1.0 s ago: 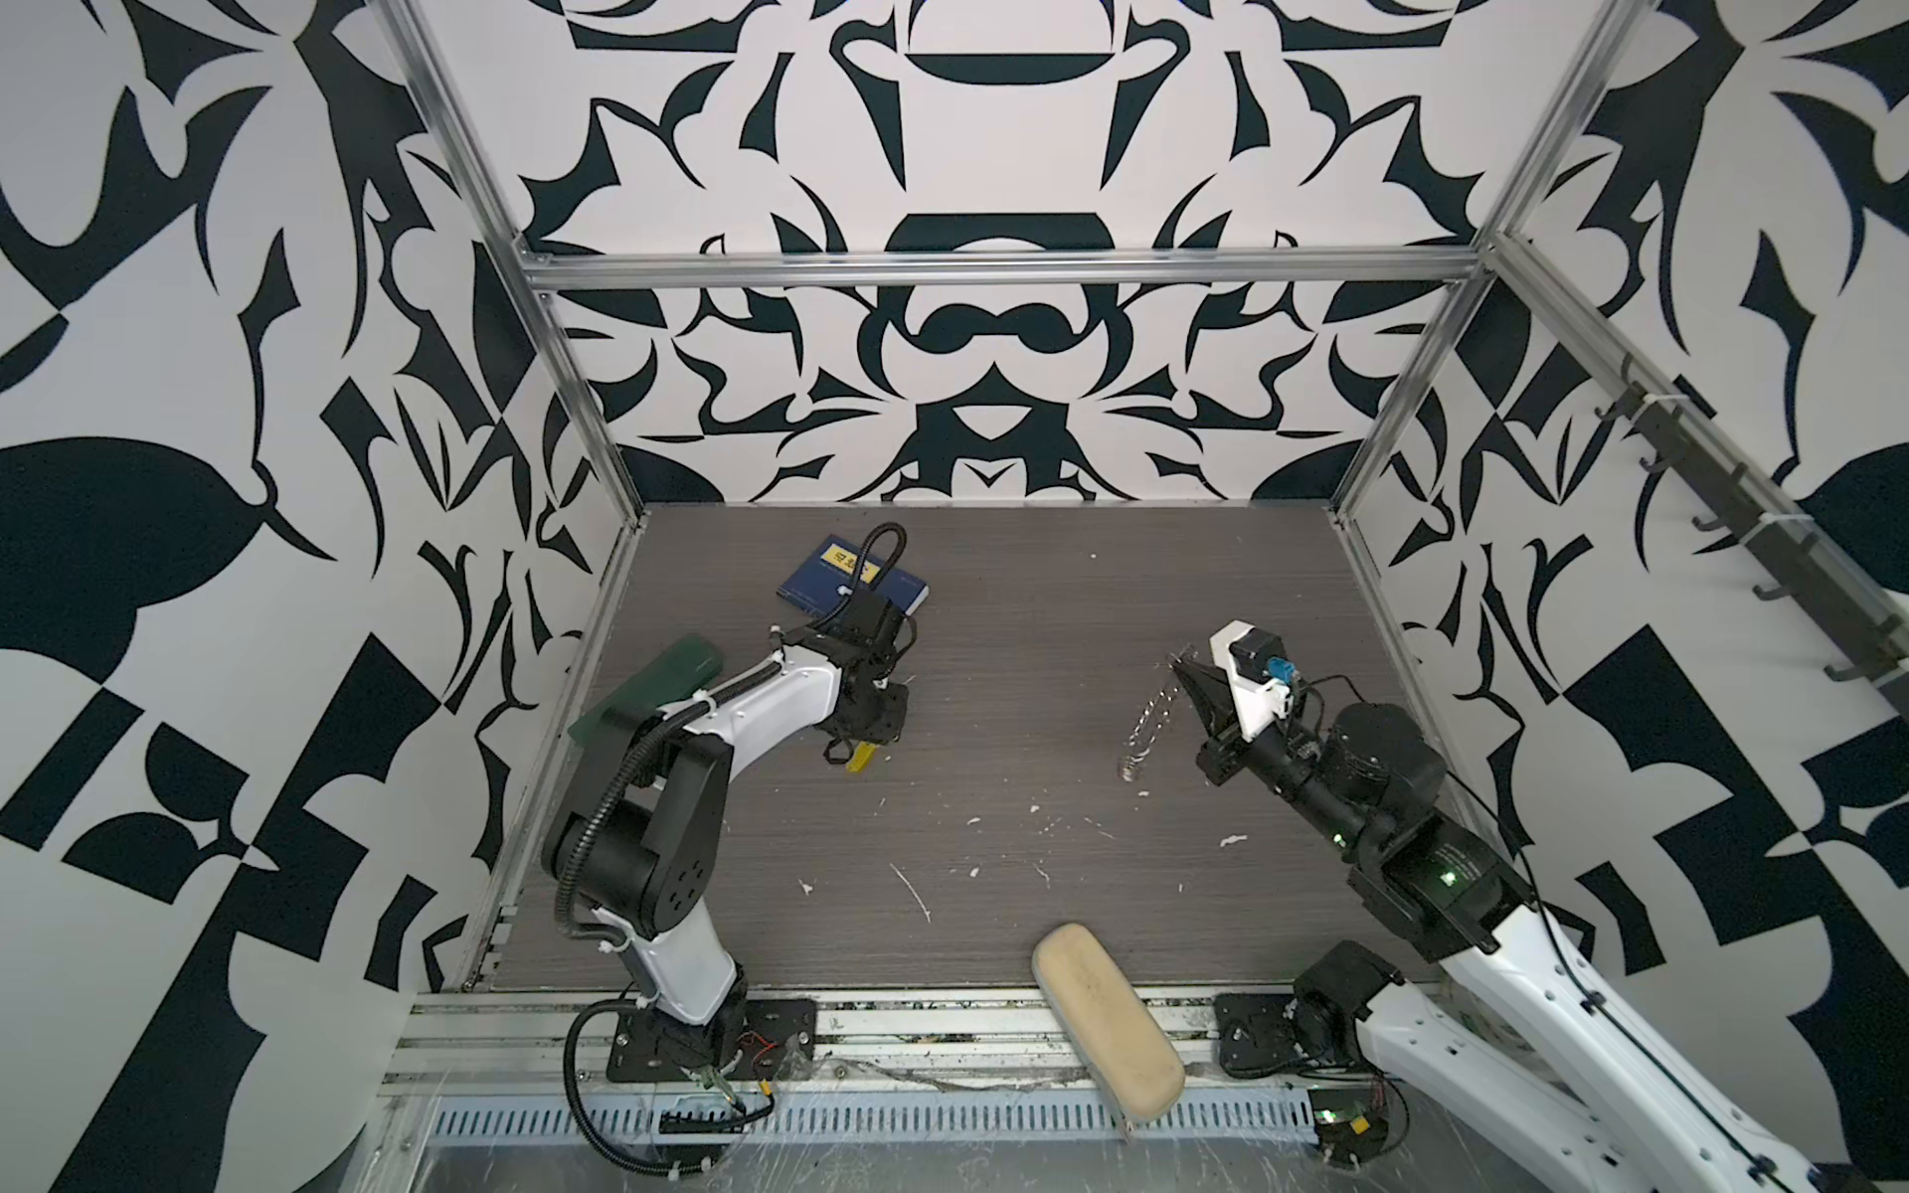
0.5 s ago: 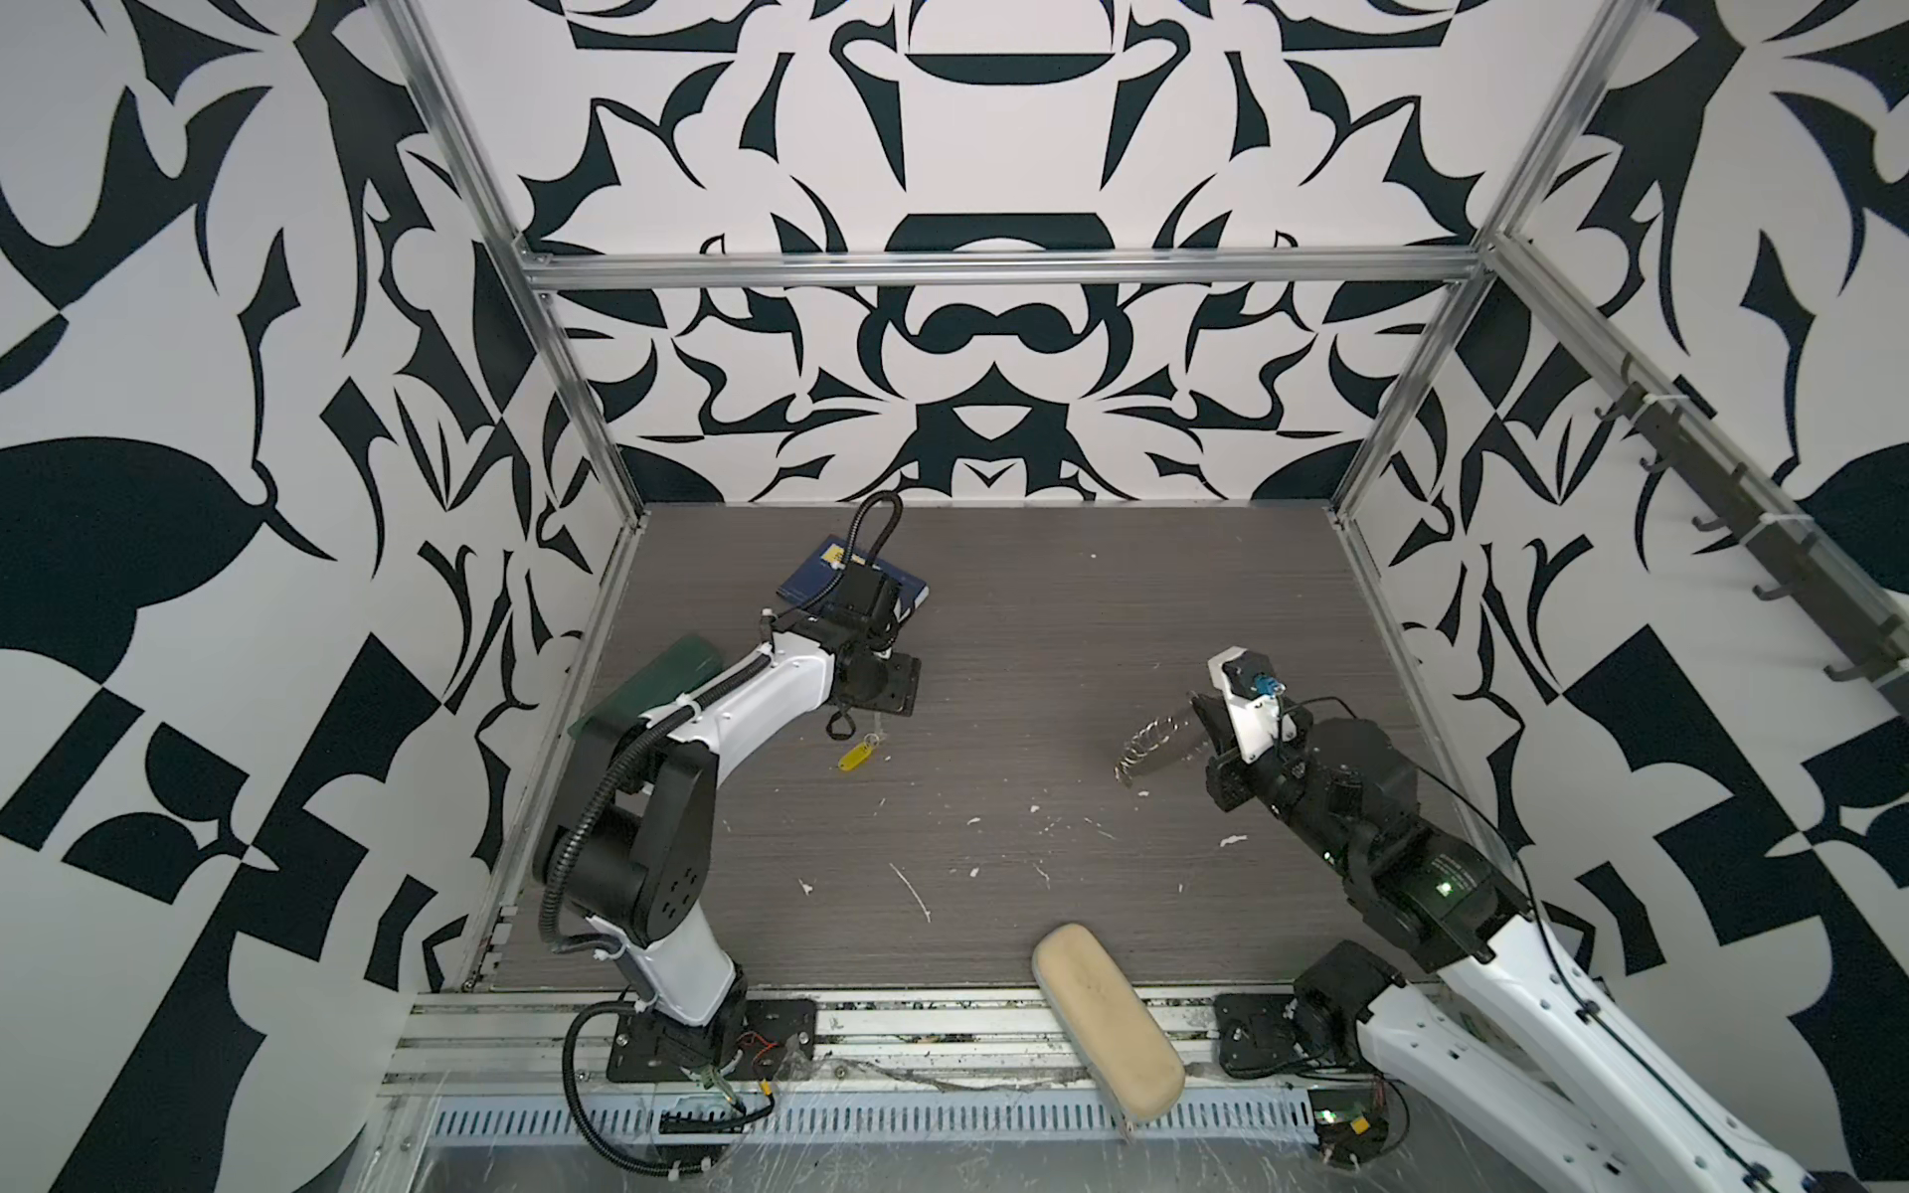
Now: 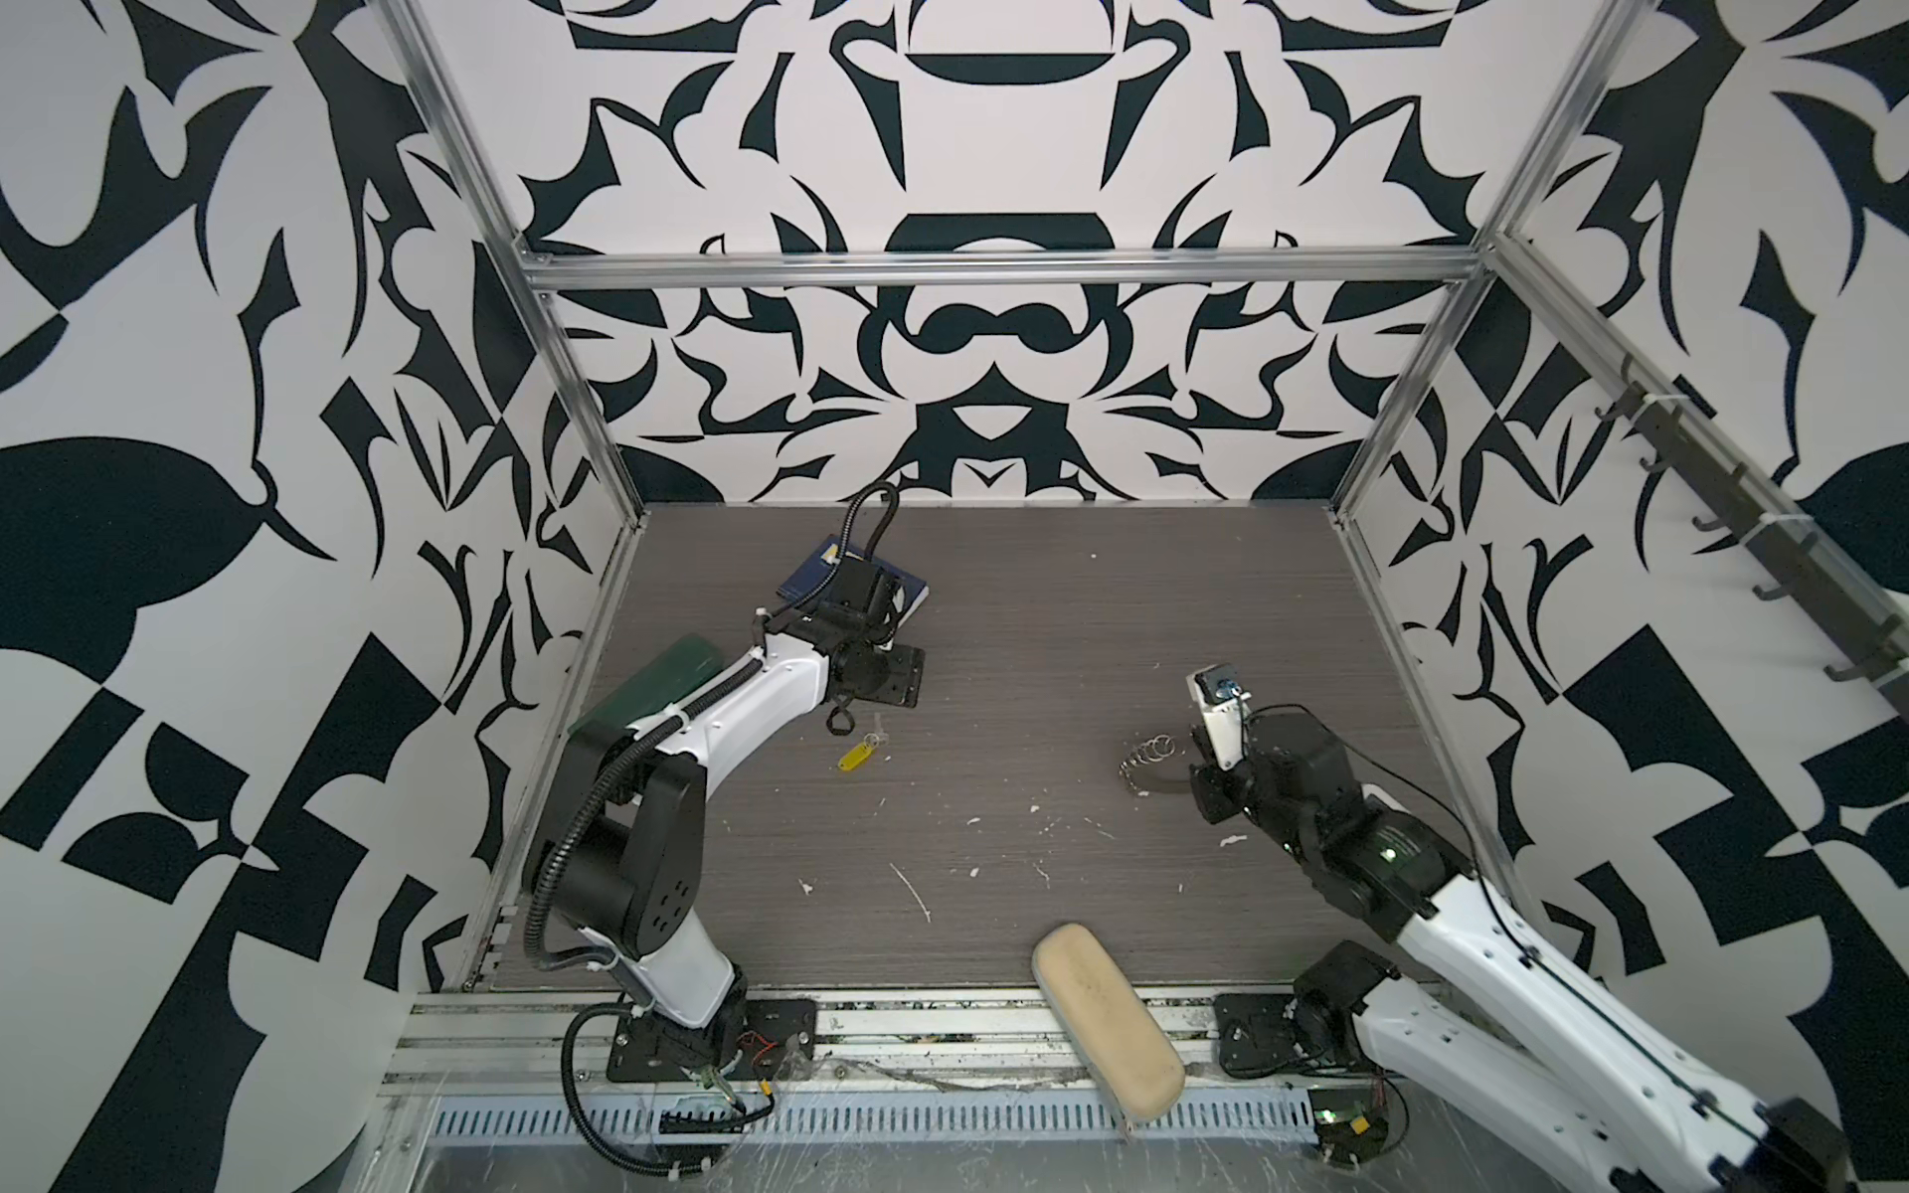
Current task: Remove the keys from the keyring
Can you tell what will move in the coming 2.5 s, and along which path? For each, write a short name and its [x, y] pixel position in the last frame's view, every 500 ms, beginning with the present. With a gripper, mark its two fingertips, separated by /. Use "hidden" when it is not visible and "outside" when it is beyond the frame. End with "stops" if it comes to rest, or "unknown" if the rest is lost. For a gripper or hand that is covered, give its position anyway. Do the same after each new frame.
robot's left gripper: [865, 673]/[916, 682] [870, 660]/[925, 669] [819, 623]/[895, 630] [731, 630]/[817, 626] [682, 659]/[768, 647] [671, 723]/[745, 703]
robot's right gripper: [1194, 734]/[1195, 734] [1152, 681]/[1159, 677] [1189, 636]/[1271, 623] [1232, 711]/[1312, 717] [1217, 675]/[1294, 683] [1217, 679]/[1294, 686]

